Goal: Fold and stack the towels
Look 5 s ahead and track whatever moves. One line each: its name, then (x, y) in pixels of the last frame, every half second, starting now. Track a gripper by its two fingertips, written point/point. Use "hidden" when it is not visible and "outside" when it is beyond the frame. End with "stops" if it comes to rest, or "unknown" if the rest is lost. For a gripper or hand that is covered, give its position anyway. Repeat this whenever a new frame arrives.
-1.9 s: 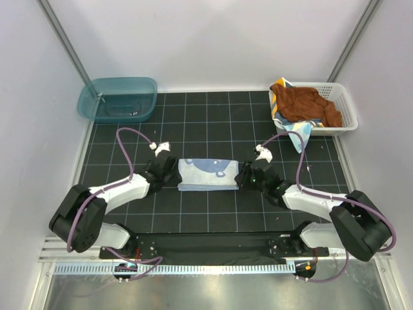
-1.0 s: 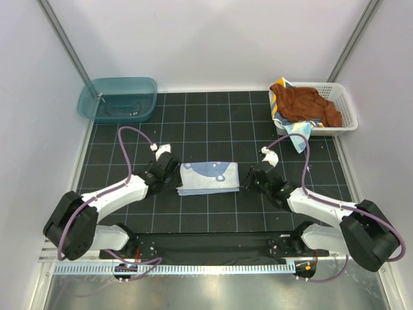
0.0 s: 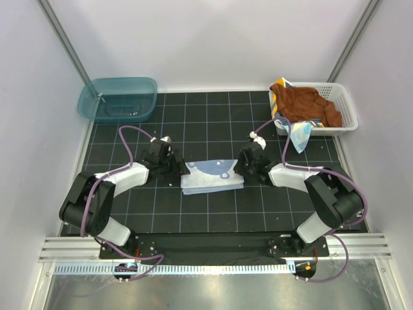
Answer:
light blue patterned towel: (212, 176) (214, 175) (209, 168) (203, 161) (200, 144) (186, 121) (172, 109) (158, 100) (147, 96) (138, 96) (130, 100)
robot's left gripper: (178, 176)/(189, 172) (187, 173)/(195, 170) (192, 170)/(192, 170) (184, 153)/(184, 153) (180, 132)/(180, 132) (172, 104)/(172, 104) (164, 90)/(164, 90) (142, 87)/(142, 87) (130, 88)/(130, 88) (121, 92)/(121, 92) (112, 95)/(112, 95)
robot's right gripper: (235, 169)/(238, 169) (236, 167)/(239, 168) (236, 167)/(241, 169) (236, 154)/(244, 155) (238, 155)/(247, 156) (240, 161)/(249, 161) (237, 165)/(246, 165) (237, 169)/(245, 169) (236, 170)/(244, 170) (235, 172)/(243, 171) (234, 173)/(242, 173)

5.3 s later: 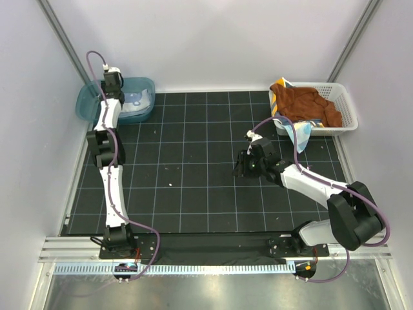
robot's left gripper: (106, 100)/(112, 99) (102, 104)/(116, 103) (118, 96)/(133, 93) (156, 114)/(171, 111) (192, 150)/(208, 151) (183, 164)/(200, 167) (180, 167)/(197, 170) (181, 169)/(198, 172) (185, 170)/(201, 173) (188, 166)/(204, 170) (188, 166)/(205, 170)
robot's right gripper: (233, 173)/(241, 173) (232, 174)/(240, 174) (232, 174)/(240, 173) (233, 170)/(241, 170) (237, 166)/(248, 166) (244, 160)/(258, 160) (245, 161)/(265, 162) (254, 151)/(275, 155) (291, 95)/(307, 105) (276, 89)/(289, 97) (275, 81)/(286, 89)

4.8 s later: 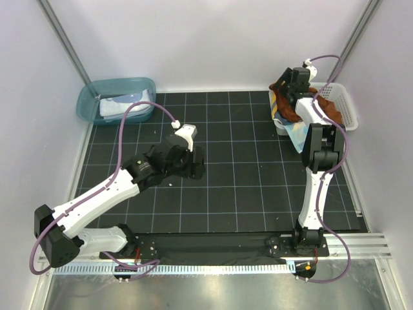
brown towel: (305, 105) (305, 105) (305, 104) (305, 100) (305, 95) (296, 79) (249, 103) (228, 153) (219, 194) (216, 206) (216, 206)
robot's left gripper: (188, 165)/(205, 169) (189, 167)/(205, 171) (188, 167)/(204, 171) (188, 167)/(204, 171) (188, 166)/(204, 170) (181, 158)/(197, 161) (161, 147)/(178, 145) (153, 149)/(169, 144) (170, 158)/(185, 153) (197, 148)/(210, 146) (199, 149)/(211, 148)
robot's right gripper: (275, 85)/(287, 93) (274, 81)/(283, 88) (276, 86)/(279, 89) (282, 81)/(283, 81) (296, 69)/(297, 70) (293, 43)/(294, 44) (229, 51)/(231, 51) (203, 200)/(205, 199) (193, 241)/(201, 233) (250, 164)/(262, 167) (259, 167)/(269, 171)

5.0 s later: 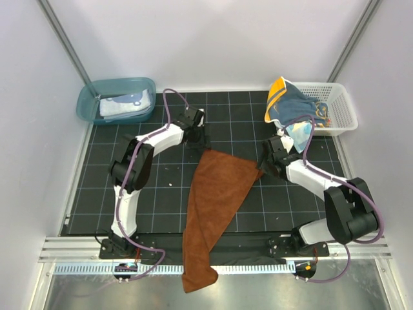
brown towel: (216, 206) (216, 206) (216, 206) (216, 206) (216, 206) (216, 206) (216, 206) (215, 206) (218, 187) (222, 155) (225, 138)
robot's left gripper: (199, 149)/(211, 148) (201, 150)/(211, 150) (204, 151)/(210, 152) (206, 151)/(206, 151) (203, 152)/(213, 152) (206, 154)/(212, 155) (208, 155)/(208, 155) (208, 155)/(208, 155) (199, 142)/(199, 142) (187, 109)/(187, 109) (176, 101)/(176, 101)
robot's right gripper: (259, 167)/(269, 171) (259, 167)/(268, 171) (258, 166)/(266, 169) (258, 165)/(263, 167) (258, 166)/(265, 169) (261, 168)/(268, 171) (262, 169)/(268, 171) (264, 169)/(265, 169) (265, 141)/(266, 141) (274, 113)/(274, 113) (289, 95)/(289, 95)

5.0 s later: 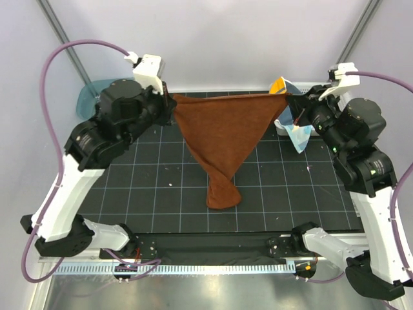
brown towel: (225, 138) (227, 141) (230, 154) (225, 162) (219, 159) (218, 150) (218, 145) (218, 142) (218, 145) (218, 151) (218, 161)
robot's left gripper: (176, 101)/(176, 101) (167, 101)/(167, 101) (158, 115)/(158, 115) (159, 116)/(159, 116) (175, 89)/(175, 89) (180, 95)/(180, 95) (184, 85)/(184, 85) (186, 84)/(186, 84) (187, 94)/(187, 94) (186, 102)/(186, 102) (186, 125)/(186, 125)
robot's right gripper: (289, 95)/(289, 95) (296, 95)/(296, 95) (311, 112)/(311, 111) (306, 114)/(307, 114) (257, 94)/(258, 94) (248, 89)/(248, 89) (251, 84)/(251, 84) (252, 83)/(252, 83) (253, 96)/(253, 96) (258, 106)/(258, 106) (258, 125)/(258, 125)

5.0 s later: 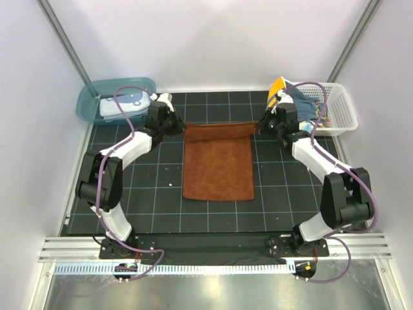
brown towel: (218, 161) (218, 163) (218, 165) (218, 166) (218, 167) (218, 168) (218, 169) stops
robot's left gripper: (186, 126)/(186, 126) (185, 133)/(185, 133) (183, 140)/(183, 140) (183, 146)/(183, 146) (183, 153)/(183, 153) (181, 151)/(181, 151) (182, 170)/(182, 170) (184, 174)/(184, 174) (183, 177)/(183, 177) (179, 186)/(185, 185) (182, 176)/(187, 175)
robot's right gripper: (258, 126)/(258, 126) (258, 139)/(258, 139) (259, 147)/(259, 147) (258, 153)/(258, 153) (259, 160)/(259, 160) (259, 159)/(260, 159) (257, 176)/(257, 176) (257, 179)/(257, 179) (257, 180)/(257, 180) (254, 183)/(259, 184) (254, 176)/(261, 178)

